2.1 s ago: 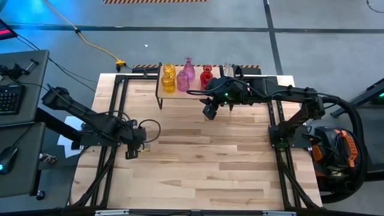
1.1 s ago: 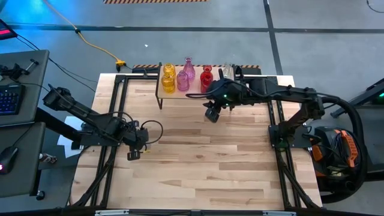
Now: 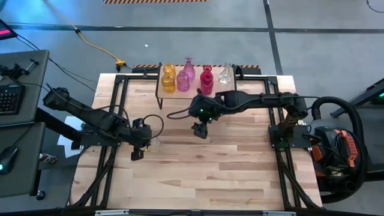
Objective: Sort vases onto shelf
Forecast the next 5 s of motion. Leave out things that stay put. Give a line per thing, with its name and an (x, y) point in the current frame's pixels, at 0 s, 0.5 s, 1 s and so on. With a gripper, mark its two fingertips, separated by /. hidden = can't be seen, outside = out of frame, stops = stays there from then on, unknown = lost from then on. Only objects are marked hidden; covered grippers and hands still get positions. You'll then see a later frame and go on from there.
clear glass vase: (153, 144) (159, 138) (165, 133) (168, 129) (169, 129) (169, 128) (170, 127) (170, 127) (171, 126) (183, 110) (195, 99)
robot's left gripper: (150, 144)/(150, 144) (159, 133)/(159, 134) (164, 130)/(164, 130) (165, 129)/(165, 130) (166, 128)/(166, 129) (168, 127)/(168, 128) (168, 127)/(168, 128) (169, 126)/(169, 131) (167, 117)/(167, 124) (161, 105)/(162, 112) (158, 99)/(159, 105)
robot's right gripper: (192, 128)/(194, 118) (177, 131)/(178, 120) (172, 135)/(173, 124) (170, 136)/(171, 125) (170, 138)/(170, 125) (169, 136)/(171, 123) (169, 135)/(171, 125) (169, 135)/(172, 125) (169, 135)/(172, 126) (180, 117)/(184, 106) (193, 106)/(197, 95)

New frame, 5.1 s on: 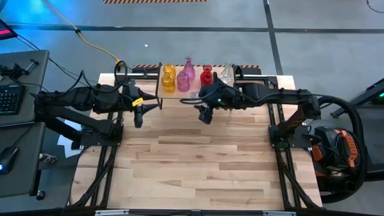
clear glass vase: (197, 98) (211, 90) (220, 84) (223, 81) (224, 82) (225, 84) (226, 88) (226, 91) (225, 90) (225, 87) (224, 86)
robot's left gripper: (157, 98)/(159, 104) (156, 93)/(158, 99) (155, 87)/(158, 92) stops
robot's right gripper: (194, 105)/(199, 95) (207, 97)/(211, 87) (217, 90)/(222, 82) (217, 85)/(223, 77) (217, 86)/(224, 79) (219, 87)/(227, 82) (220, 88)/(229, 85) (218, 91)/(228, 89) (219, 89)/(229, 88) stops

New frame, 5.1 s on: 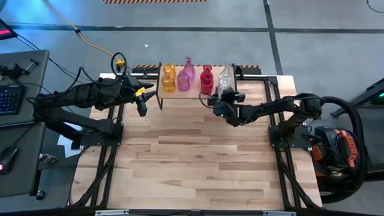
robot's left gripper: (154, 85)/(157, 91) (154, 85)/(157, 91) (154, 85)/(157, 91) (154, 85)/(157, 91) (147, 84)/(150, 90) (136, 90)/(139, 96) (137, 99)/(139, 105) (146, 109)/(147, 114) (150, 111)/(151, 116) stops
robot's right gripper: (216, 87)/(228, 85) (215, 86)/(227, 85) (217, 84)/(229, 83) (218, 82)/(230, 81) (220, 75)/(232, 72) (217, 76)/(227, 71) (214, 84)/(221, 78) (212, 92)/(217, 84) (216, 103)/(218, 94) (228, 111)/(228, 102) (231, 110)/(232, 101)

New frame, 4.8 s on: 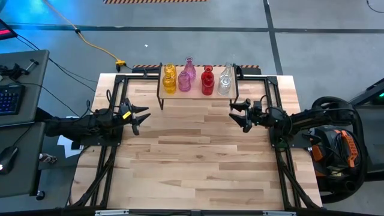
robot's left gripper: (149, 109)/(151, 114) (149, 108)/(150, 113) (148, 107)/(150, 113) (148, 107)/(150, 112) (148, 107)/(150, 112) (148, 107)/(150, 112) (145, 102)/(148, 106) (141, 97)/(142, 101) (153, 87)/(156, 92) (175, 73)/(180, 77) (185, 71)/(190, 75)
robot's right gripper: (229, 114)/(229, 105) (239, 103)/(240, 93) (240, 102)/(240, 92) (238, 102)/(238, 93) (246, 102)/(245, 91) (259, 107)/(256, 94) (253, 108)/(251, 98) (249, 107)/(248, 98) stops

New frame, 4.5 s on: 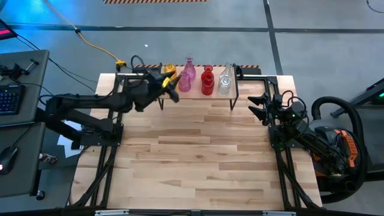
robot's left gripper: (175, 73)/(180, 77) (185, 71)/(190, 75) (183, 70)/(188, 73) (179, 72)/(184, 73) (182, 76)/(187, 77) (182, 75)/(187, 76) (181, 71)/(184, 72) (181, 70)/(182, 71) (179, 69)/(179, 69) (182, 71)/(182, 71) (183, 72)/(183, 72)

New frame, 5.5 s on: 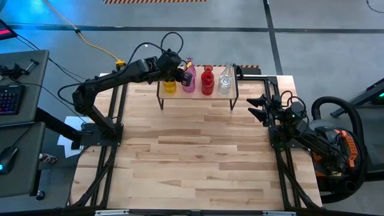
robot's left gripper: (184, 73)/(184, 73) (177, 69)/(177, 69) (160, 84)/(160, 84) (161, 103)/(161, 103) (159, 117)/(159, 117) (159, 121)/(159, 121) (159, 121)/(159, 121) (153, 115)/(153, 115) (146, 110)/(146, 110) stops
robot's right gripper: (248, 108)/(247, 100) (247, 108)/(246, 101) (245, 110)/(245, 102) (244, 111)/(245, 102) (245, 110)/(245, 101) (244, 112)/(244, 103) (244, 112)/(244, 103) (243, 117)/(242, 108) stops

